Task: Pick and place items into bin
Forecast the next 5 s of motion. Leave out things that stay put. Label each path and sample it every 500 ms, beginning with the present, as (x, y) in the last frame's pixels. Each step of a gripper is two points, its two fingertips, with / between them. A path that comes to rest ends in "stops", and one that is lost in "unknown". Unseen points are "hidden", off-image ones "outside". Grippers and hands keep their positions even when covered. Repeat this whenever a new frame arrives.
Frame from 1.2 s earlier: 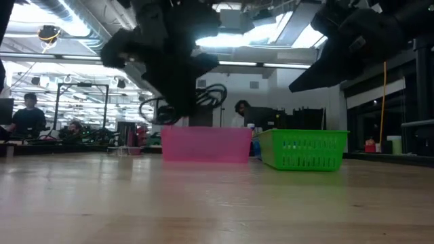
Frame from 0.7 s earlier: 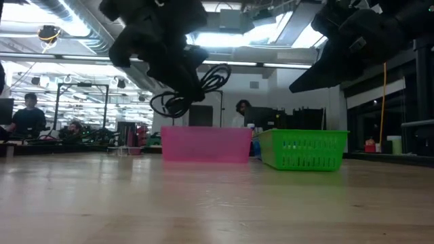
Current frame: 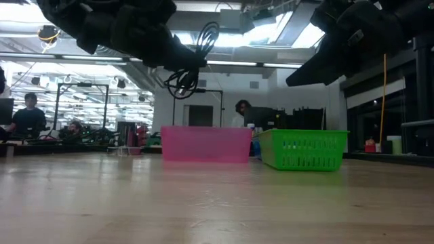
coiled black cable: (193, 62) (194, 71) (196, 77) (202, 86) (209, 112) hidden hidden hidden hidden hidden hidden
robot's left gripper: (205, 63)/(204, 62) (204, 76)/(204, 76) (205, 79)/(206, 78) (205, 82)/(206, 82) (216, 113)/(217, 113) (208, 132)/(209, 133) (206, 124)/(209, 127) (203, 56)/(203, 56) (150, 42)/(150, 42) (127, 53)/(127, 53) (122, 64)/(122, 64)
robot's right gripper: (285, 85)/(285, 86) (285, 84)/(284, 85) (285, 85)/(284, 85) (285, 85)/(284, 85) (284, 84)/(284, 85) (285, 86)/(285, 86) (285, 86)/(285, 86) (285, 86)/(285, 86) (285, 85)/(284, 85) (284, 83)/(283, 83) (285, 51)/(284, 52)

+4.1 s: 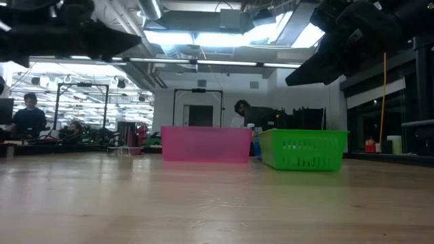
robot's left gripper: (142, 40)/(142, 40) (124, 55)/(124, 55) (122, 63)/(122, 63) (121, 72)/(121, 72) stops
robot's right gripper: (284, 85)/(284, 85) (282, 80)/(282, 80) (287, 50)/(287, 52) (315, 29)/(314, 30) (342, 46)/(342, 46) (344, 56)/(344, 56) (346, 68)/(346, 68) (353, 62)/(353, 62) stops

